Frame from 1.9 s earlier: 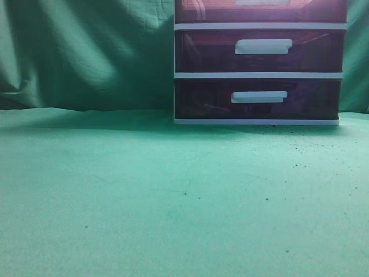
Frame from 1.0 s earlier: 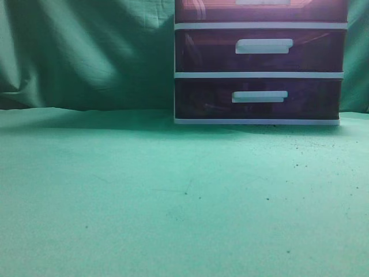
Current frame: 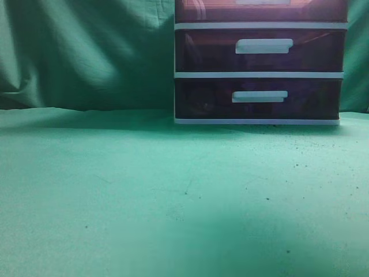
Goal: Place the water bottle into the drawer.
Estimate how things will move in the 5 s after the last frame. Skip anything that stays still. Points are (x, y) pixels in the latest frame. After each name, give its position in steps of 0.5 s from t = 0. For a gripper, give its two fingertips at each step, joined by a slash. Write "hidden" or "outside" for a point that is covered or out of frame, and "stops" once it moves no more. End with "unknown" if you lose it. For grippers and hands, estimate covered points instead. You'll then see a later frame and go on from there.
translucent purple drawer: (261, 10) (261, 10) (261, 10) (265, 9) (269, 8) (270, 8) (271, 8) stops
clear water bottle: hidden hidden hidden hidden hidden hidden hidden (193, 2) (201, 3) (217, 4) (285, 6)

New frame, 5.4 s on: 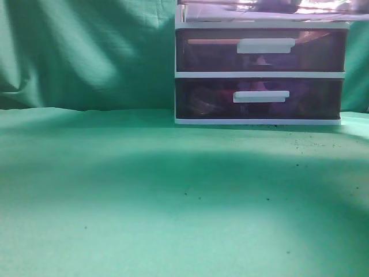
translucent purple drawer: (273, 9) (270, 8) (262, 9) stops
clear water bottle: (285, 6) (270, 6) (253, 9) stops
black gripper: outside outside (276, 0)/(301, 21) (272, 1)/(294, 16) outside outside outside outside outside outside outside

